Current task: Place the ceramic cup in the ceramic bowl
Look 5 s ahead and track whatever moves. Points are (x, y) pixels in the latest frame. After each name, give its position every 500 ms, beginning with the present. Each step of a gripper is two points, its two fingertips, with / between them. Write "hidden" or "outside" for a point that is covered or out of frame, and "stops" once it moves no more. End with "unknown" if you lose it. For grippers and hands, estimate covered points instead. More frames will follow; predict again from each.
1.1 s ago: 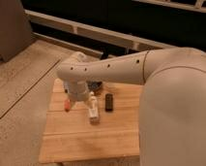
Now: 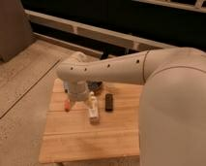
robot's right gripper: (72, 109)/(92, 107) (72, 109)/(92, 107) (73, 108)/(93, 105) (75, 89)/(94, 88) (76, 89)/(95, 87) (79, 83)/(98, 83) (91, 76)/(108, 79) (94, 75)/(111, 79) (104, 71)/(119, 77) (110, 72)/(124, 80) (109, 75)/(122, 83)

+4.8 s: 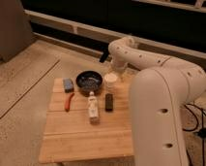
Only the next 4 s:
white ceramic cup: (111, 80) (111, 80) (111, 80) (108, 77) (102, 67) (97, 65) (92, 71) (88, 76) (88, 78)
robot's right gripper: (110, 74)/(123, 82) (107, 77)/(120, 84) (110, 81)/(119, 87) (112, 78)/(113, 79) (106, 66)/(107, 67) (97, 67)/(99, 67) (94, 72)/(95, 73) (91, 78)/(98, 80) (86, 76)/(102, 81)

